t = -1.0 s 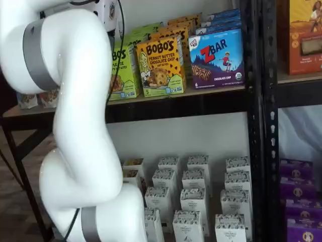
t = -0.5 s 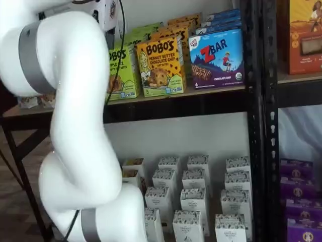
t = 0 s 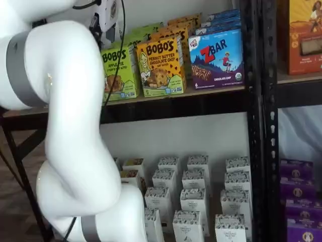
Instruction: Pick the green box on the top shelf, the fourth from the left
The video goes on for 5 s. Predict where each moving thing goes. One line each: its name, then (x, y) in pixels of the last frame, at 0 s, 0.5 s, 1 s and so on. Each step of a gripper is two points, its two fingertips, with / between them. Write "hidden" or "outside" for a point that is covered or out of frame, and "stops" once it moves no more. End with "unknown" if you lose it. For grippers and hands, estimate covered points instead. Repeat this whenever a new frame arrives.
robot gripper: (96, 47)/(112, 43) (100, 47)/(112, 40) (103, 46)/(114, 38) (107, 46)/(117, 38) (112, 50)/(122, 41) (116, 54)/(125, 44) (120, 60)/(128, 49) (121, 64)/(129, 52) (120, 65)/(128, 54) (120, 65)/(126, 56) (121, 64)/(124, 58)

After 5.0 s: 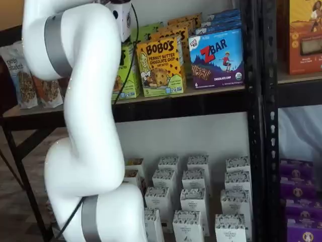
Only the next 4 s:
green Bobo's apple pie box: (119, 73) (119, 73) (119, 73) (119, 72) (118, 71) (118, 71) (117, 69) (114, 68) (112, 68)
robot gripper: (121, 64)/(124, 58) (121, 64)/(124, 58) (121, 64)/(124, 58) (121, 63)/(123, 58) (120, 61)/(123, 56) (118, 57)/(121, 52) (116, 53)/(119, 48) (113, 49)/(116, 44) (110, 47)/(113, 42)

